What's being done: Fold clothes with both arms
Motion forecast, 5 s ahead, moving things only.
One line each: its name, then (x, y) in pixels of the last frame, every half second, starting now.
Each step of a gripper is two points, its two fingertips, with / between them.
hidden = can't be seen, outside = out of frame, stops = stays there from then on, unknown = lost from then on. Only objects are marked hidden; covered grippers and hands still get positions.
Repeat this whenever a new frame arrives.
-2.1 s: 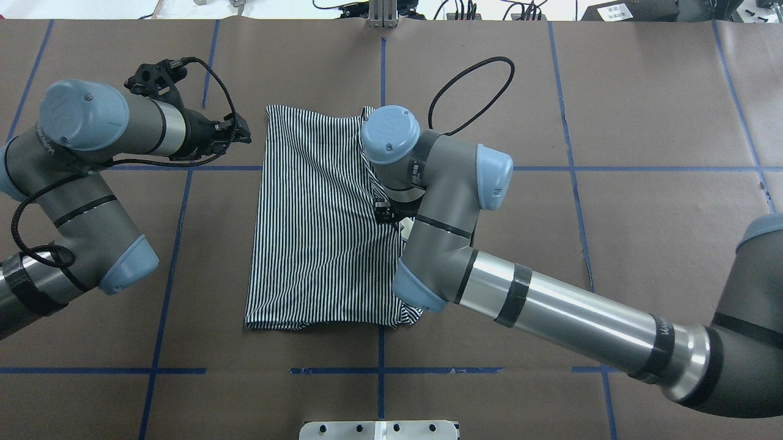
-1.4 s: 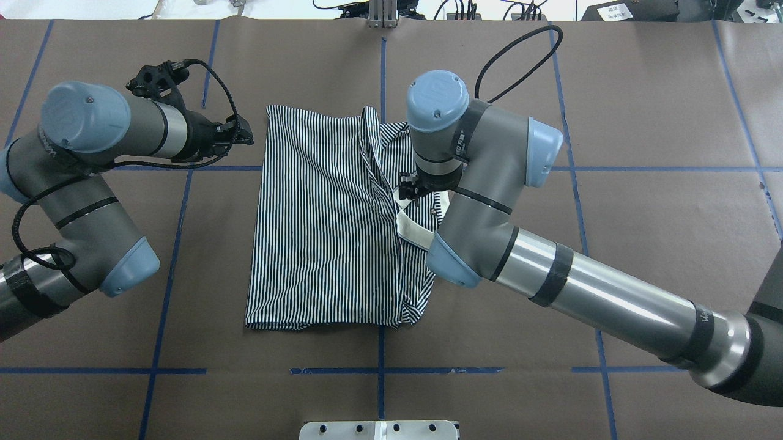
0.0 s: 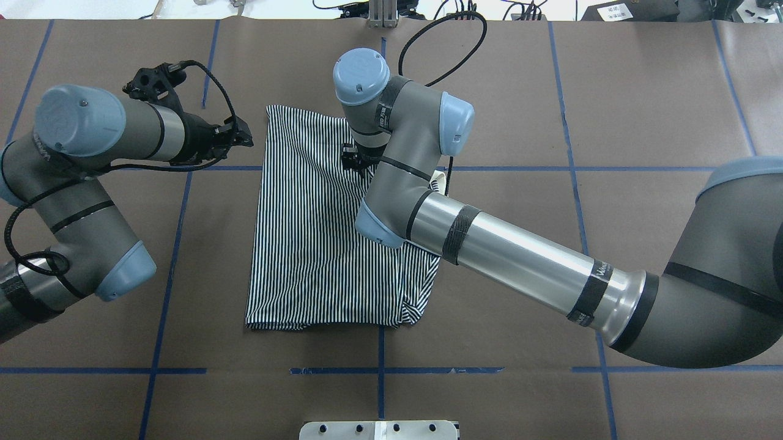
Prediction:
robot's left gripper: (227, 153)/(251, 142) (228, 154)/(252, 143) (228, 153)/(252, 142) (230, 155)/(255, 144) (231, 156)/(255, 144) (231, 156)/(255, 145) (232, 157)/(256, 145) (232, 157)/(257, 145) (235, 159)/(259, 147) (263, 195)/(287, 180) (275, 291)/(300, 273)
robot's right gripper: (367, 174)/(408, 173) (403, 155)/(444, 151) (404, 146)/(448, 144) (400, 217)/(446, 231) (394, 273)/(428, 298) (393, 295)/(422, 319) (393, 292)/(421, 315) (401, 303)/(412, 313) (406, 312)/(406, 312) (416, 312)/(417, 312) (419, 312)/(420, 312)

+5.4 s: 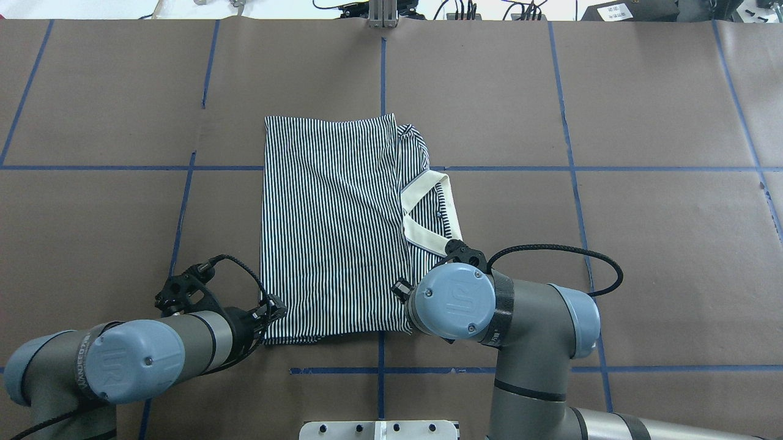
striped shirt with white collar: (351, 229) (351, 229) (351, 229) (351, 229) (352, 228) (356, 228) (359, 228) (359, 223) (356, 213) stops
robot's left gripper: (260, 329)/(283, 310) (258, 334)/(281, 316) (257, 337)/(280, 319) (257, 341)/(278, 326) (271, 335)/(272, 335) (271, 343)/(273, 342) (261, 303)/(262, 303) (270, 222)/(271, 221) (266, 151)/(268, 150) (244, 139)/(267, 129) (194, 159)/(218, 152)
robot's right gripper: (419, 312)/(420, 312) (419, 312)/(419, 312) (419, 312)/(419, 312) (419, 311)/(419, 311) (419, 311)/(419, 311) (430, 314)/(431, 315) (441, 265)/(441, 266) (405, 195)/(406, 195) (404, 151)/(410, 156) (405, 123)/(431, 146) (494, 109)/(532, 134)

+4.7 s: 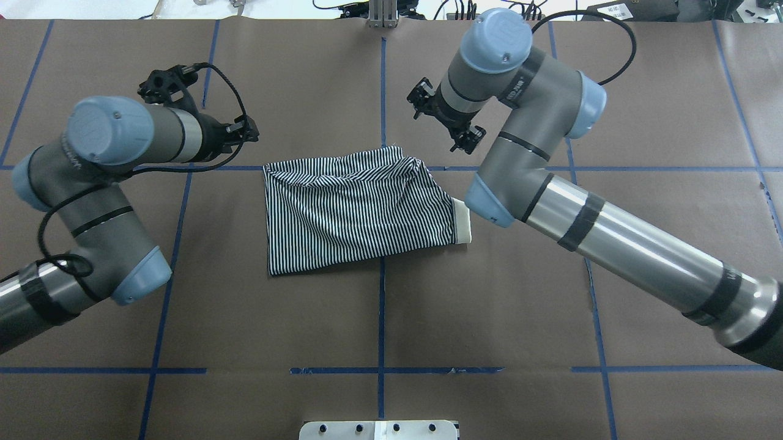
robot's left gripper: (233, 147)/(256, 136) (156, 150)/(181, 147) outside/(25, 121) outside outside outside outside outside outside outside outside
robot's right gripper: (421, 118)/(453, 146) (546, 98)/(586, 120) (712, 90)/(760, 96) outside outside outside outside outside outside outside (782, 148)/outside

